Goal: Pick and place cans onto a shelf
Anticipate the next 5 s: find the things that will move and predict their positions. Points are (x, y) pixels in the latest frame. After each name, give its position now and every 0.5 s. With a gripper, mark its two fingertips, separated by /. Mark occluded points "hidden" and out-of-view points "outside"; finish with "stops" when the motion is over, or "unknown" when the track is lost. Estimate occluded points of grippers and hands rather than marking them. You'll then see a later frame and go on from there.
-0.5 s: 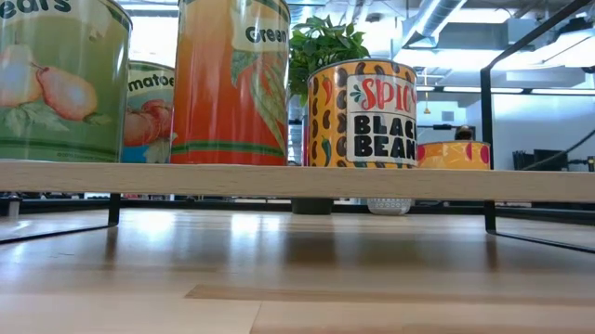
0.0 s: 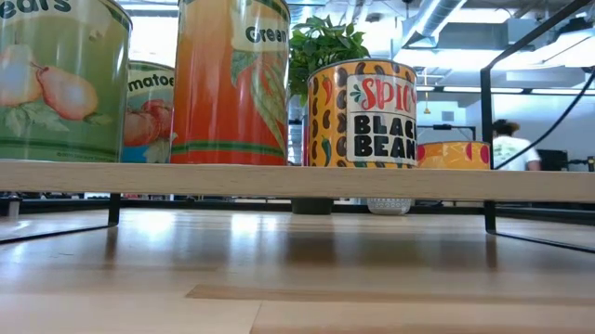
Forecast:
green beans can: (232, 79) (232, 79) (232, 79) (228, 78) (217, 76) (206, 75) stops
pink can: hidden hidden hidden hidden (249, 122) (249, 122) (249, 122) (249, 122) (249, 122) (237, 123) (237, 123)
robot's right gripper: outside (342, 9)/(342, 9) (319, 27)/(319, 28) (298, 33)/(298, 34) (285, 21)/(285, 22) (285, 26)/(285, 26) (318, 67)/(318, 67) (316, 93)/(316, 94) (303, 89)/(303, 89) (290, 106)/(290, 106) (310, 82)/(310, 82)

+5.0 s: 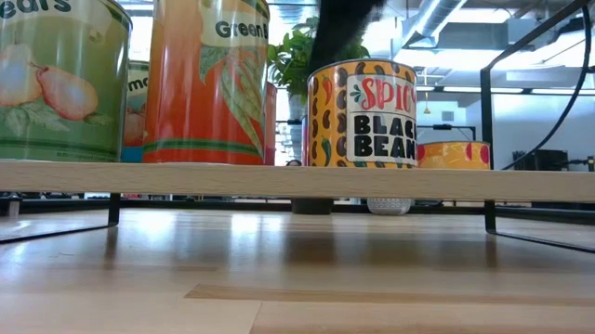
robot's left gripper: (170, 96)/(170, 96) (171, 95)/(171, 94) (171, 94)/(171, 94) (171, 92)/(171, 92) (166, 70)/(166, 70) (160, 75)/(160, 75) stops
robot's right gripper: (310, 82)/(310, 82) outside outside outside (512, 18)/(504, 26) (501, 70)/(495, 76) (484, 71)/(479, 76) stops

